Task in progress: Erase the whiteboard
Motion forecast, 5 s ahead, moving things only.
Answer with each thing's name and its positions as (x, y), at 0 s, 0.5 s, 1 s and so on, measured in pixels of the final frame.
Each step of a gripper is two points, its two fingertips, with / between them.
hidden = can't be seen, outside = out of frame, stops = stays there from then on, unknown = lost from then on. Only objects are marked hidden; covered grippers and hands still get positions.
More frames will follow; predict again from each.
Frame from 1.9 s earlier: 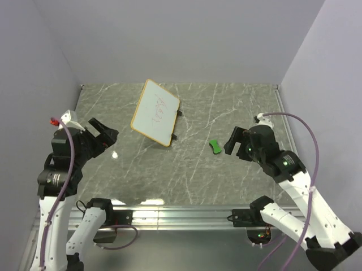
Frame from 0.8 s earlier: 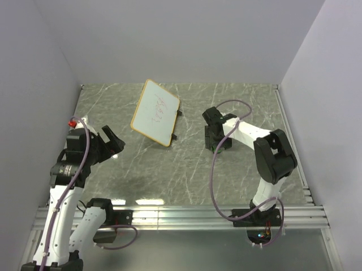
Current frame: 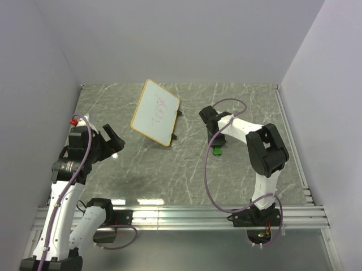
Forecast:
green eraser: (217, 148) (217, 148) (208, 126) (197, 118) (169, 117) (156, 113) (157, 117) (166, 120) (159, 119) (162, 111) (165, 115)
robot's left gripper: (105, 150)/(123, 141) (106, 134)/(125, 125) (123, 110)/(137, 104) (145, 102)/(145, 102) (146, 103)/(146, 103) (146, 103)/(146, 103) (145, 104)/(145, 104) (145, 104)/(145, 104) (146, 108)/(146, 108) (146, 115)/(146, 115) (149, 113)/(149, 113)
robot's right gripper: (215, 147)/(220, 147) (215, 147)/(219, 147) (206, 122)/(211, 123) (198, 116)/(203, 116) (165, 114)/(169, 115) (152, 110)/(156, 111) (154, 115)/(158, 116) (165, 119)/(169, 120) (156, 116)/(160, 117) (158, 110)/(162, 111) (168, 113)/(171, 114)

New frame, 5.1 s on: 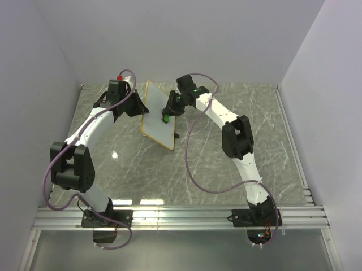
yellow-framed whiteboard: (159, 116) (159, 115) (159, 115) (160, 115) (163, 116) (165, 118) (164, 119) (169, 117) (172, 116) stops
green eraser: (166, 116) (159, 116) (161, 106) (164, 106) (165, 102) (163, 93) (168, 109) (173, 135) (166, 141) (171, 136) (166, 131)
robot's left gripper: (149, 112)/(149, 112) (148, 112)/(148, 112) (150, 111)/(150, 111) (150, 113)/(150, 113) (157, 114)/(157, 114) (160, 116)/(160, 116) (157, 118)/(157, 118) (166, 112)/(166, 112) (169, 109)/(169, 109) stops
robot's right gripper: (163, 115)/(166, 116) (155, 115)/(158, 117) (158, 104)/(161, 106) (162, 104)/(165, 106) (162, 99)/(164, 101) (159, 88)/(161, 91) (165, 108)/(168, 110) (168, 135)/(171, 137) (160, 137)/(164, 138) (173, 129)/(177, 130) (165, 127)/(168, 129)

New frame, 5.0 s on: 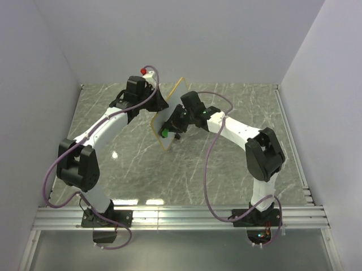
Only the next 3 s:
yellow-framed whiteboard: (172, 115) (173, 115) (179, 119) (179, 122) stops
green eraser: (165, 131) (170, 130) (218, 140) (221, 147) stops
robot's left gripper: (169, 108)/(169, 108) (168, 108)/(168, 108) (169, 115)/(169, 115) (164, 122)/(169, 120) (155, 120)/(170, 117) (109, 125)/(129, 120) (98, 136)/(118, 129)
robot's right gripper: (163, 127)/(166, 129) (169, 124)/(173, 127) (217, 142)/(223, 145) (218, 139)/(232, 145) (223, 136)/(238, 143) (232, 117)/(248, 124) (239, 133)/(255, 139)

